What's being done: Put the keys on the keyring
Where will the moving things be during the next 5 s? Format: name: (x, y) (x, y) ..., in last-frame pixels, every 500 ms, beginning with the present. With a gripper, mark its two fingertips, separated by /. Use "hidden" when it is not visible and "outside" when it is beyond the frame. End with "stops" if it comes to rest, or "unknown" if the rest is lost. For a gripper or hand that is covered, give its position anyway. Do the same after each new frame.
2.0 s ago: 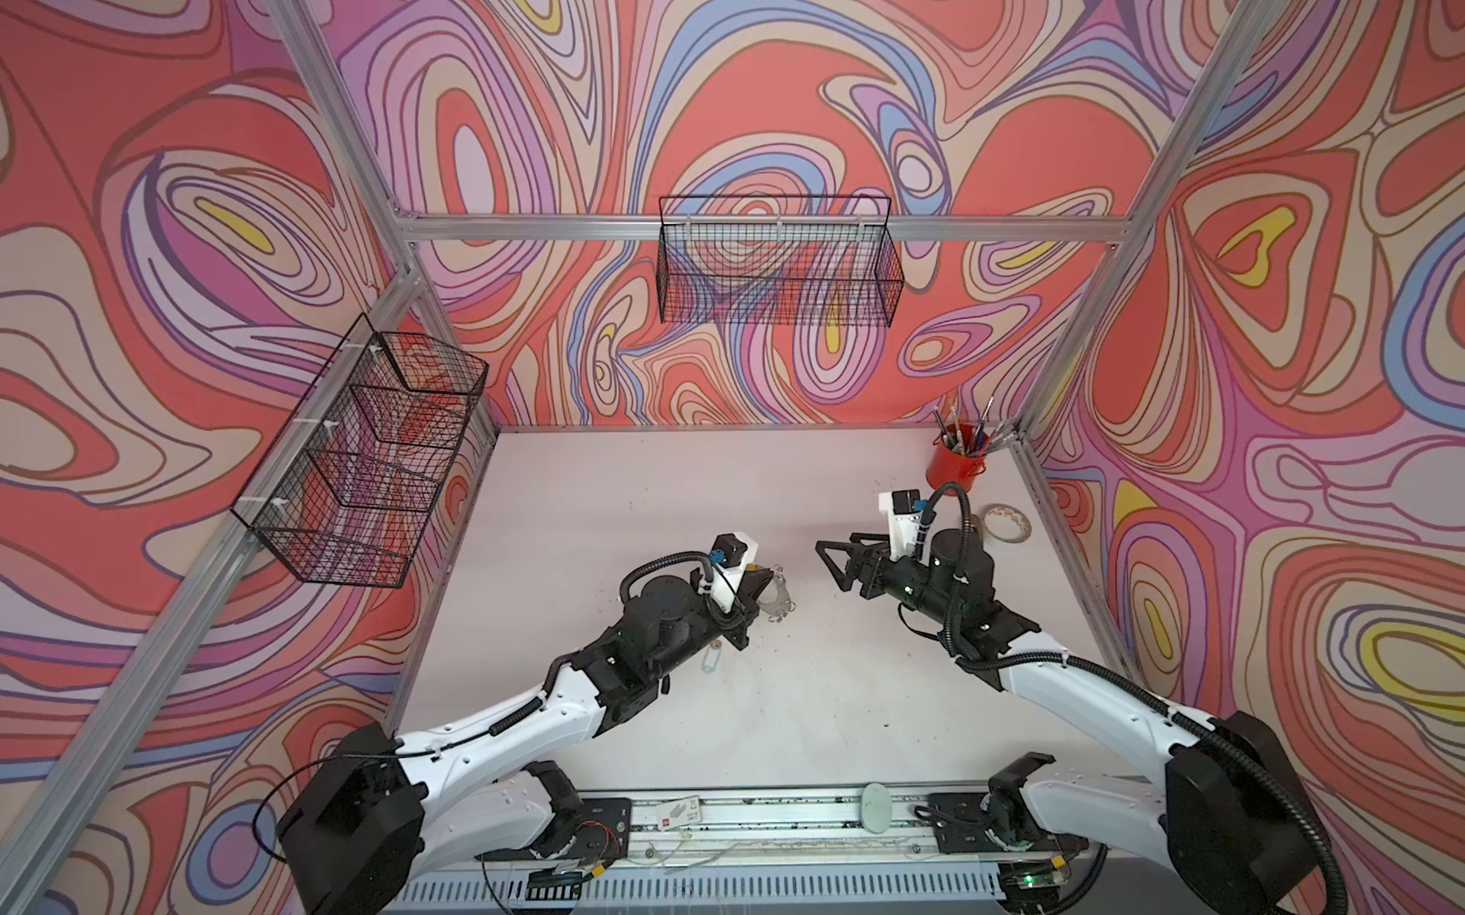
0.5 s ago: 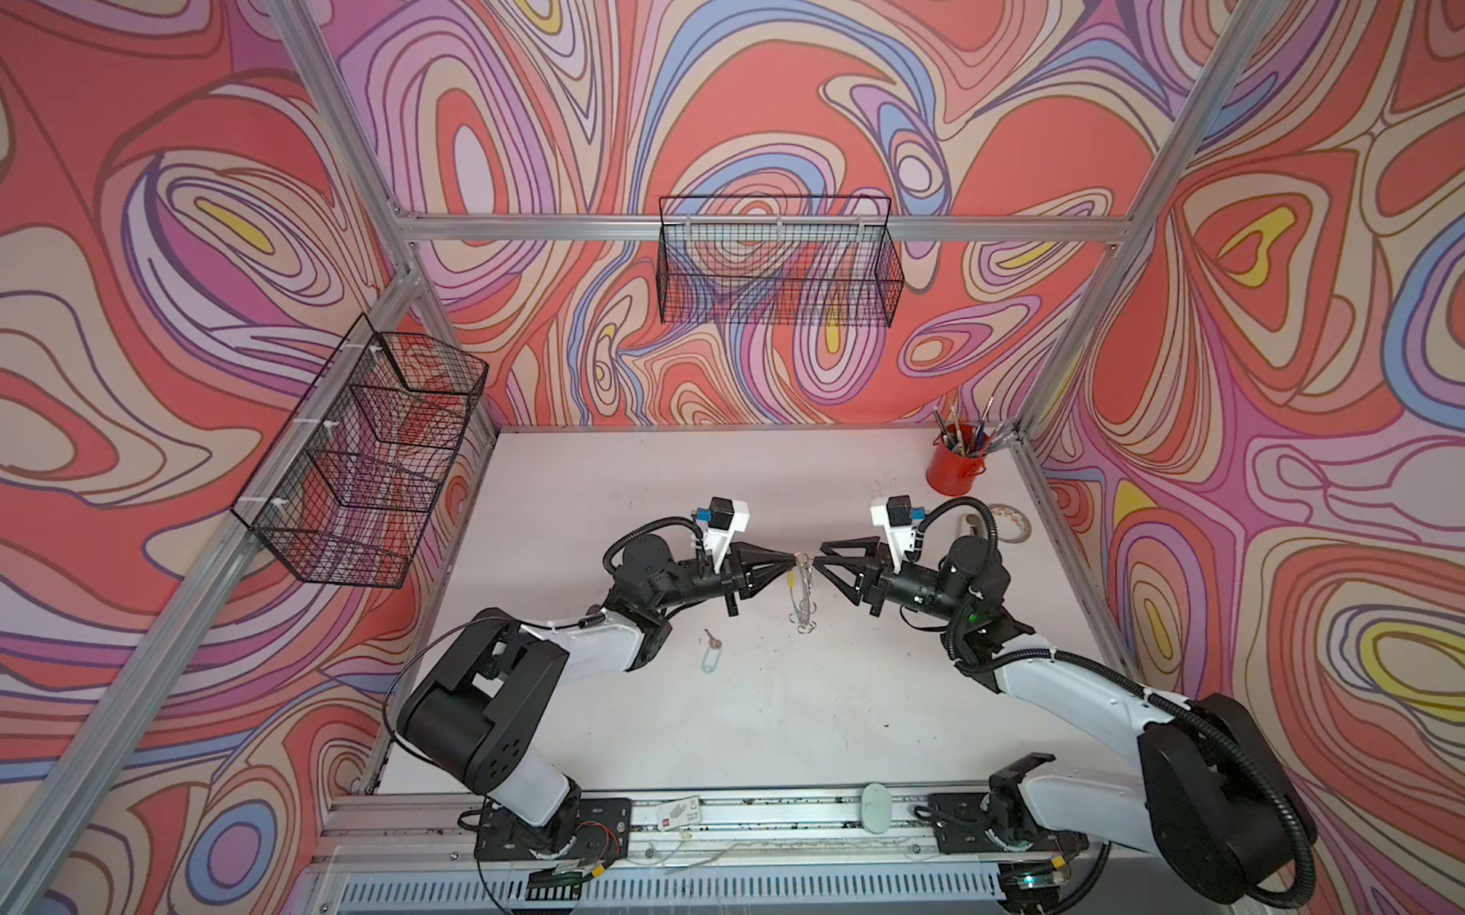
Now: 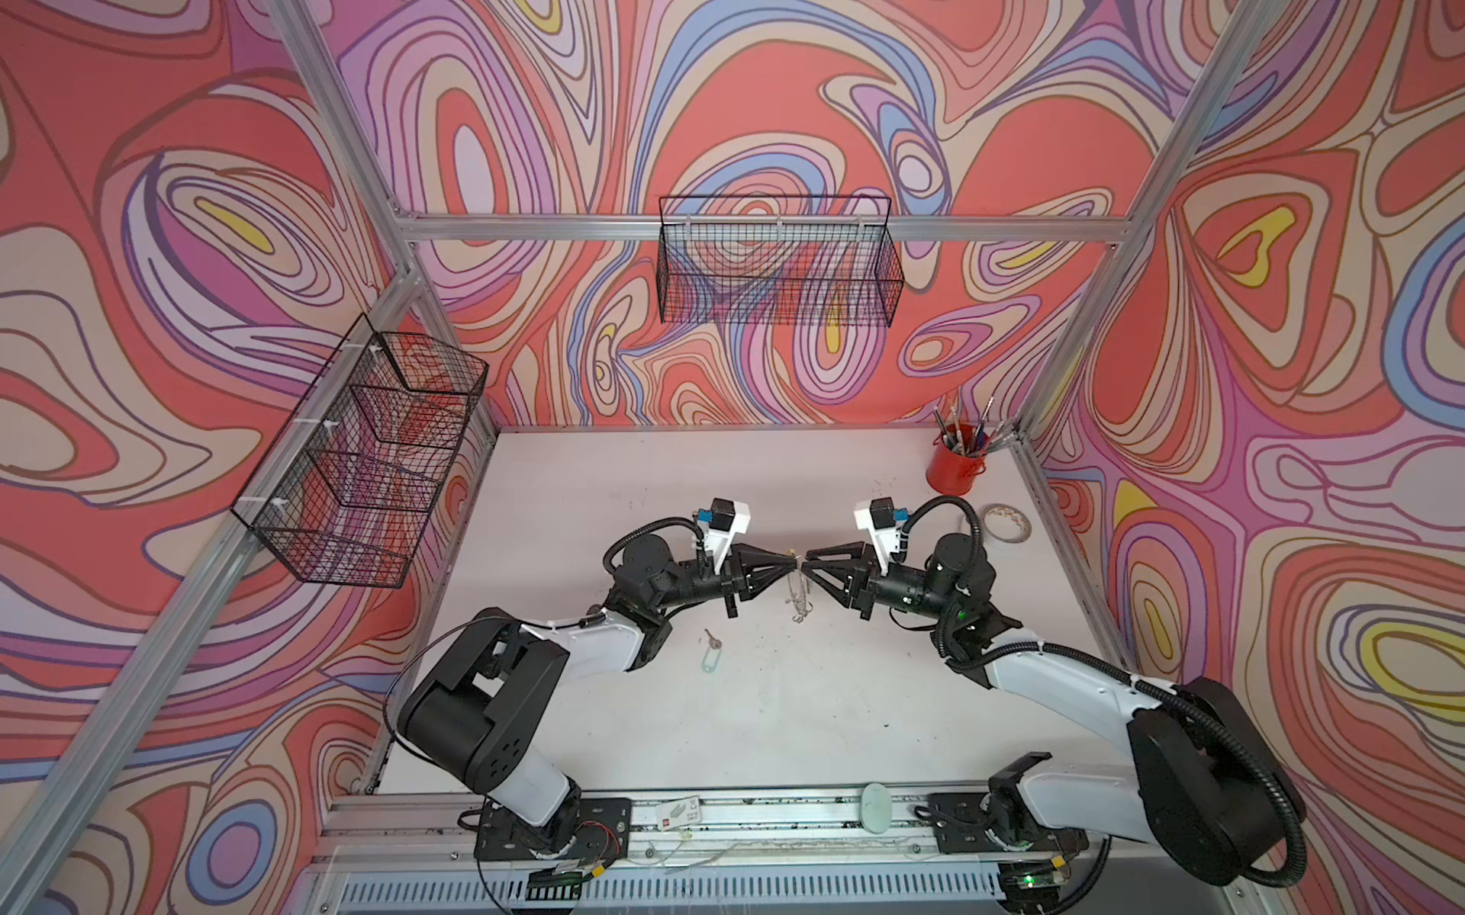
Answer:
left gripper: (797, 558)/(797, 563) (797, 558)/(797, 563) (784, 560)/(789, 579) (771, 564)/(776, 587) (788, 570)/(788, 587) (791, 571)/(791, 581) (794, 572)/(794, 576) (785, 569)/(785, 574) (790, 563)/(790, 567) stops
right gripper: (806, 554)/(803, 567) (800, 559)/(800, 565) (801, 560)/(801, 567) (797, 575)/(797, 580) (796, 583)/(796, 588) (795, 582)/(794, 588) (796, 580)/(793, 588) (826, 558)/(810, 588) (817, 558)/(803, 585) stops

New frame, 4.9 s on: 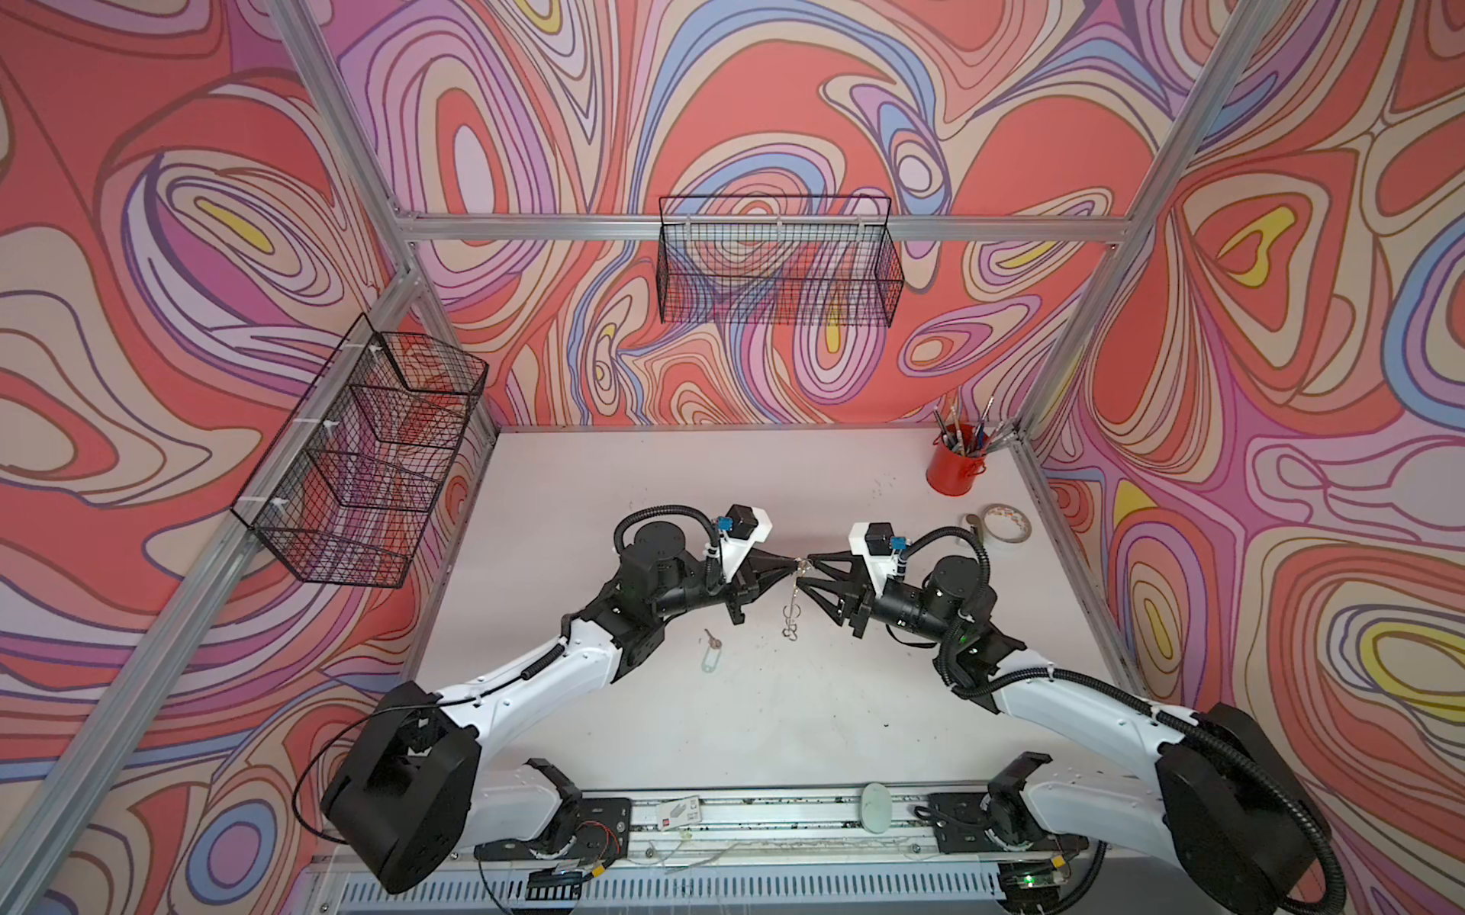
right gripper: (808, 556)/(797, 581) (803, 567)/(797, 576) (823, 557)/(804, 570) (842, 546)/(812, 564) (862, 532)/(828, 550) (834, 538)/(817, 552) (816, 541)/(809, 556) (816, 541)/(809, 556) (803, 550)/(800, 561) (796, 555)/(794, 563) (796, 560)/(795, 566)

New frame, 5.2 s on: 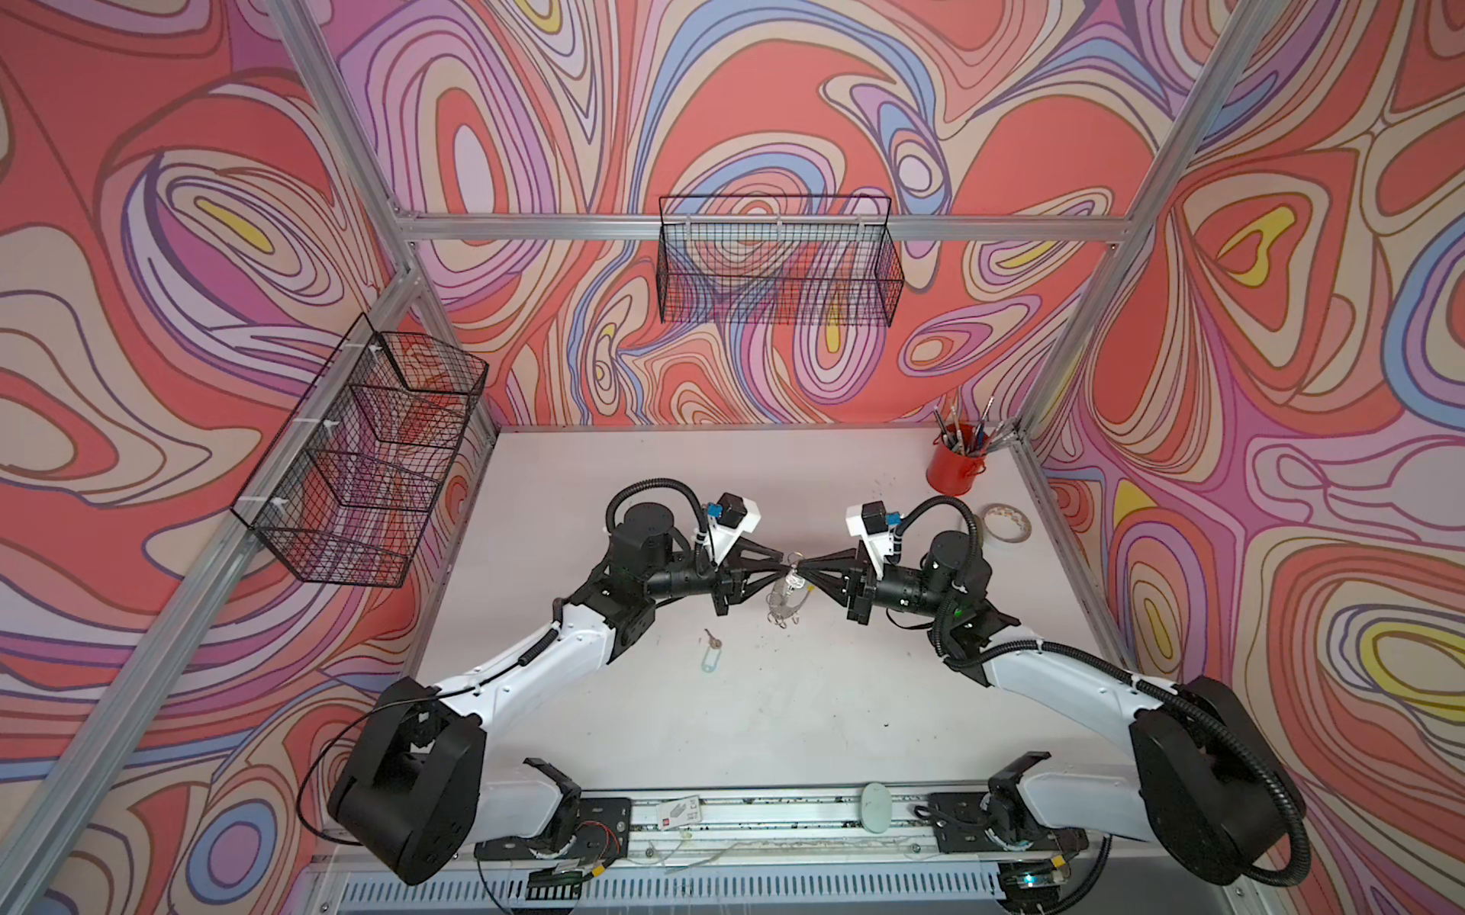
right gripper: (797, 563)/(797, 567) (795, 572)/(795, 577) (792, 578)/(792, 582) (795, 576)/(795, 582) (810, 565)/(803, 579) (830, 551)/(812, 576) (819, 551)/(805, 575) (810, 552)/(799, 574) stops

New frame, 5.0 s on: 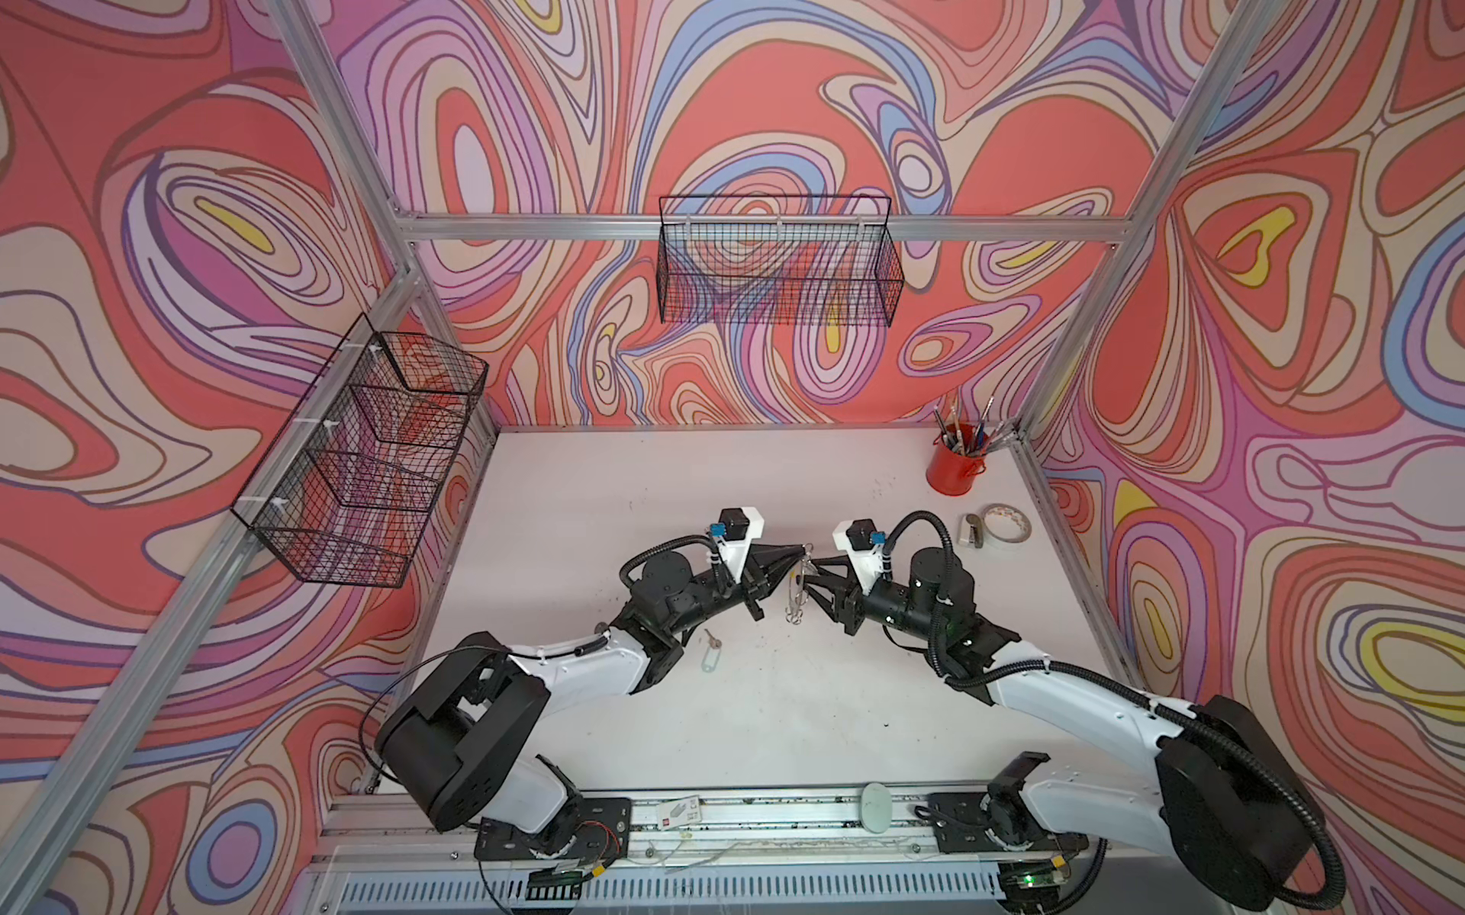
right gripper: (810, 560)/(801, 581) (847, 542)/(822, 558) (852, 522)/(826, 538) (820, 537)/(810, 552) (808, 547)/(803, 558) (803, 554)/(803, 558) (801, 555)/(801, 559) (799, 557)/(799, 562) (797, 560)/(797, 566) (797, 562)/(797, 569) (815, 544)/(806, 560)

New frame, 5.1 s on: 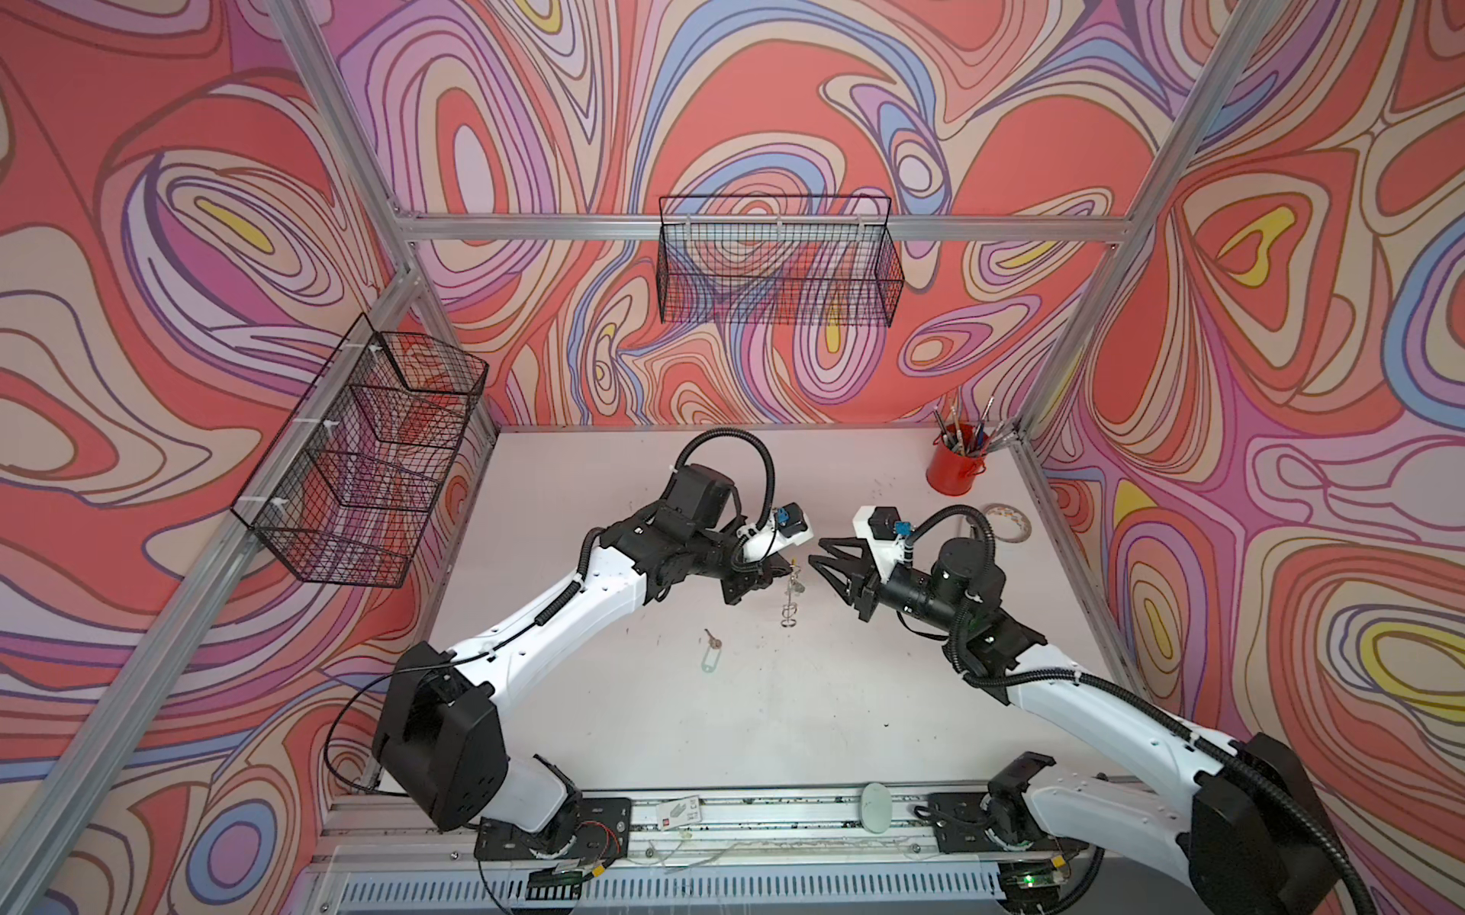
metal keyring with yellow-tagged key: (792, 595) (792, 598) (792, 588) (794, 595) (794, 592) (784, 589) (776, 583) (776, 586) (785, 588) (787, 558) (795, 570)
left gripper: (792, 565)/(792, 570) (794, 565)/(794, 570) (797, 560)/(797, 565) (799, 560)/(799, 565) (799, 560)/(799, 565) (799, 558)/(799, 562) (801, 553)/(801, 560) (802, 550)/(802, 557) (796, 545)/(796, 550) stops
right gripper: (820, 540)/(808, 558) (817, 550)/(805, 572) (808, 563)/(799, 583) (803, 572)/(799, 581) (801, 576)/(798, 581) (794, 576)/(792, 581) (792, 574)/(792, 579) (792, 572)/(792, 576) (792, 570)/(792, 574) (820, 550)/(808, 566) (817, 535)/(807, 553)

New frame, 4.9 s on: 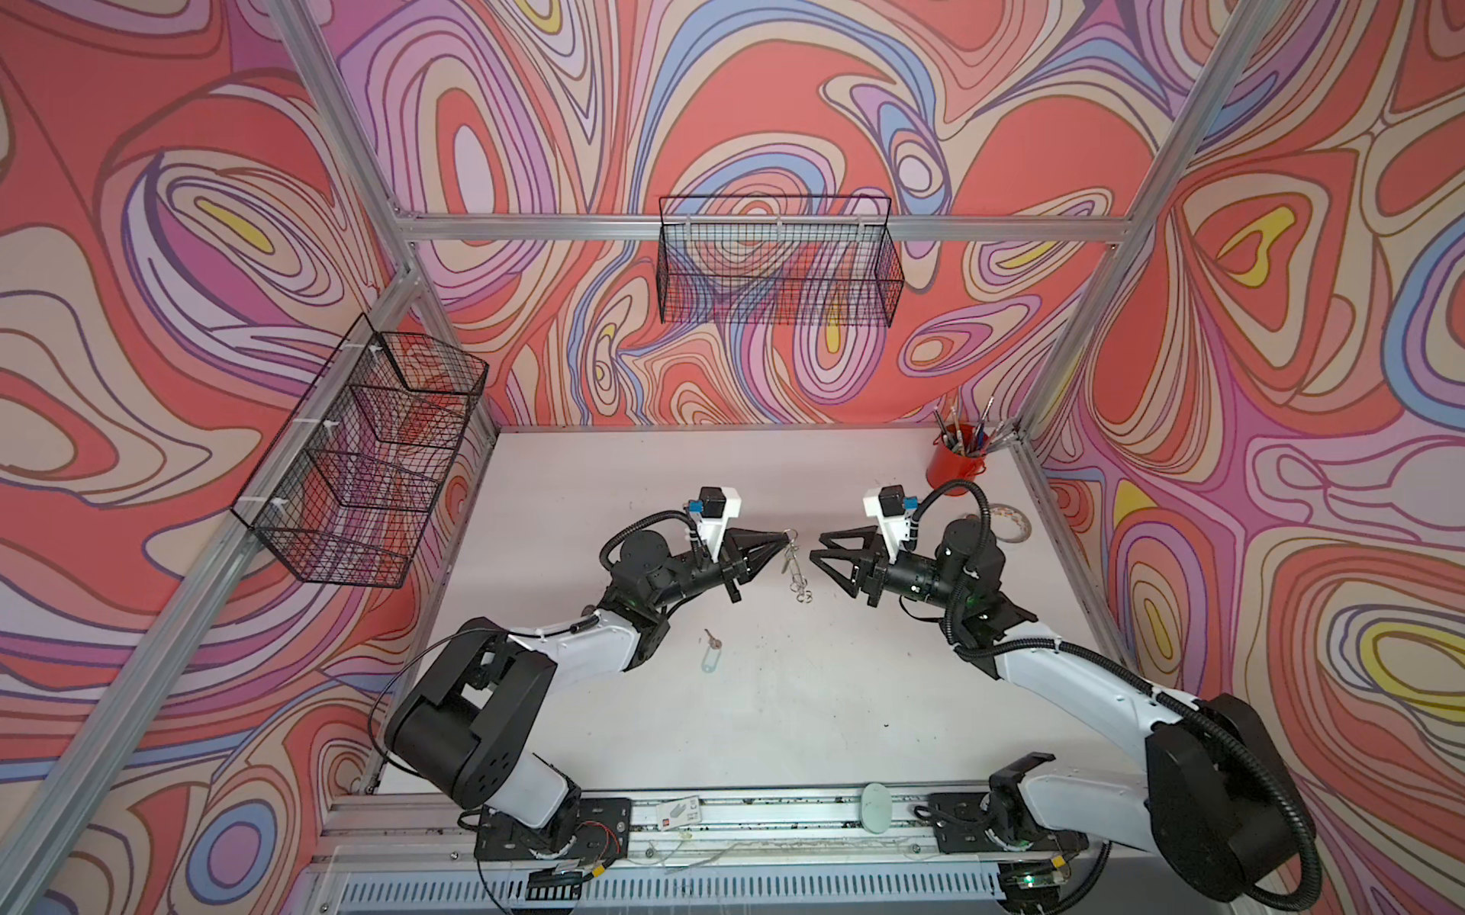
metal keyring with yellow-tagged key: (794, 567) (797, 581) (787, 581) (787, 574) (797, 584) (801, 588) (801, 590) (794, 590) (801, 624) (799, 611) (797, 597)
left gripper: (790, 535)/(790, 540) (792, 542)/(792, 547) (794, 547)/(794, 551) (794, 547)/(794, 551) (793, 547)/(793, 553) (786, 546)/(790, 559) (778, 540)/(790, 563) (755, 544)/(776, 570) (748, 551)/(769, 574) stops
right gripper: (820, 535)/(808, 554) (806, 535)/(801, 551) (803, 538)/(799, 549) (798, 540)/(798, 545) (797, 543)/(797, 548) (799, 548)/(799, 552) (801, 554)/(801, 558) (801, 563)/(801, 567) (815, 602)/(815, 606) (804, 593)/(805, 599) (792, 585)/(794, 592)

